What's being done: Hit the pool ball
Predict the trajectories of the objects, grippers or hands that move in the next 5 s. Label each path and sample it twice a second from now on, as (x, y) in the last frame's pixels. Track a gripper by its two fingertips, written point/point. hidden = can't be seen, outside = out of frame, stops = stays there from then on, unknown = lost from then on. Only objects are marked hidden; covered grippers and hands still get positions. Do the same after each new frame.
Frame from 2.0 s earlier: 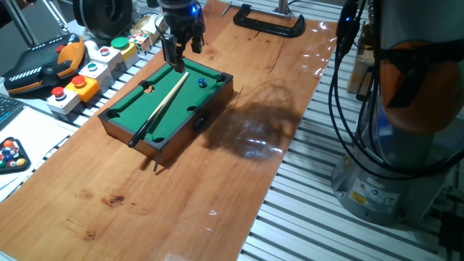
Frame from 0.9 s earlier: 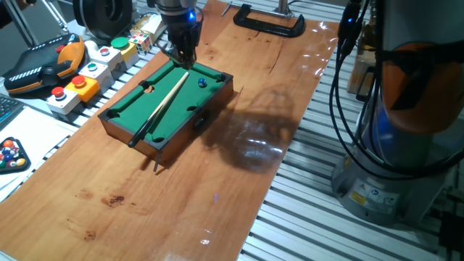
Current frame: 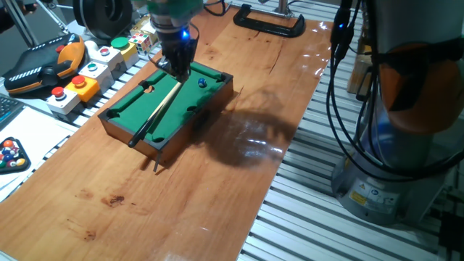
gripper: (182, 80)/(182, 80) (182, 83)/(182, 83) (180, 87)/(180, 87) (176, 87)/(176, 87) (176, 87)/(176, 87) (176, 89)/(176, 89) (176, 89)/(176, 89) (175, 89)/(175, 89) (175, 89)/(175, 89) (171, 90)/(171, 90) (166, 95)/(166, 95)

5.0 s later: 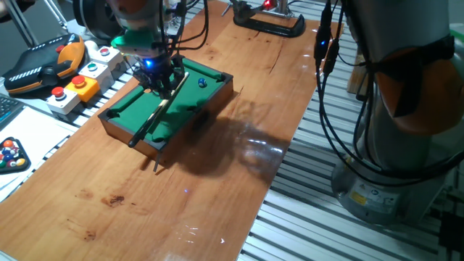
miniature pool cue with black handle: (158, 109) (158, 109) (158, 109) (158, 109) (158, 109) (158, 109) (158, 109) (158, 104) (158, 98) (158, 94) (158, 93)
gripper: (166, 96)/(166, 96) (159, 97)/(165, 98) (150, 99)/(167, 102) (150, 103)/(165, 107) (151, 107)/(164, 111) (153, 109)/(163, 112) (154, 110)/(162, 112) (155, 106)/(161, 107) (158, 97)/(162, 99) (156, 95)/(160, 97) (157, 93)/(161, 95)

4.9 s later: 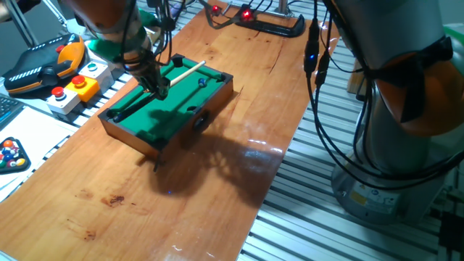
miniature pool cue with black handle: (158, 93) (158, 93) (159, 93) (157, 93) (150, 95) (143, 97) (138, 99) (132, 102) (129, 102) stops
gripper: (157, 93)/(161, 95) (158, 93)/(161, 95) (158, 93)/(162, 95) (158, 93)/(162, 95) (154, 93)/(157, 96) (142, 99)/(145, 102) (136, 102)/(139, 104) (131, 102)/(134, 105) (128, 103)/(131, 106) stops

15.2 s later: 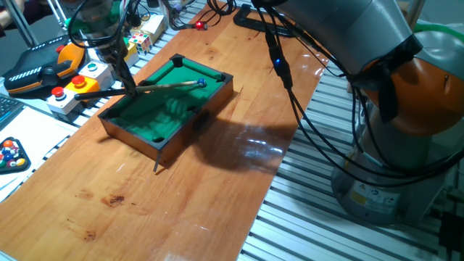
miniature pool cue with black handle: (133, 90) (133, 90) (140, 89) (140, 88) (138, 89) (134, 90) (133, 95) (135, 98) (138, 100) (140, 102) (144, 106)
gripper: (132, 91)/(133, 94) (131, 91)/(133, 94) (141, 90)/(143, 92) (138, 89)/(140, 92) (137, 89)/(140, 92) (132, 91)/(135, 93) (131, 95)/(135, 97) (135, 98)/(139, 99) (138, 100)/(142, 101) stops

